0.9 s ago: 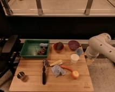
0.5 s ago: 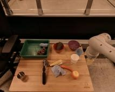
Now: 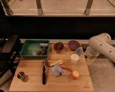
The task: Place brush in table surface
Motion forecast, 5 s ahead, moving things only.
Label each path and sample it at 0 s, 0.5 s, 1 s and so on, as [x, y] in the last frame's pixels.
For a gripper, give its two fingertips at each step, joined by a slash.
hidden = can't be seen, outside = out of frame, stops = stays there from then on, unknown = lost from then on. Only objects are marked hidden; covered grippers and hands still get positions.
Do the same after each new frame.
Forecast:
robot's right gripper: [88, 66]/[85, 55] [88, 66]/[85, 55] [88, 66]/[85, 55] [88, 66]/[86, 55] [83, 64]/[84, 55] [74, 66]/[75, 56] [68, 69]/[70, 60] [68, 69]/[70, 60] [63, 70]/[66, 61] [56, 70]/[62, 62] [49, 71]/[55, 63]

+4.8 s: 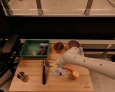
black-handled brush: [45, 72] [45, 72] [45, 72] [45, 72] [45, 72] [45, 71] [44, 70] [42, 67] [41, 66] [42, 68] [43, 70]
robot's right gripper: [52, 70]/[58, 62] [48, 71]/[55, 64] [46, 72]/[53, 65] [41, 75]/[48, 68] [42, 74]/[49, 68] [43, 73]/[46, 70] [43, 72]/[44, 70] [41, 70]/[42, 68] [39, 68]/[40, 67] [40, 71]/[41, 69] [42, 72]/[44, 71]

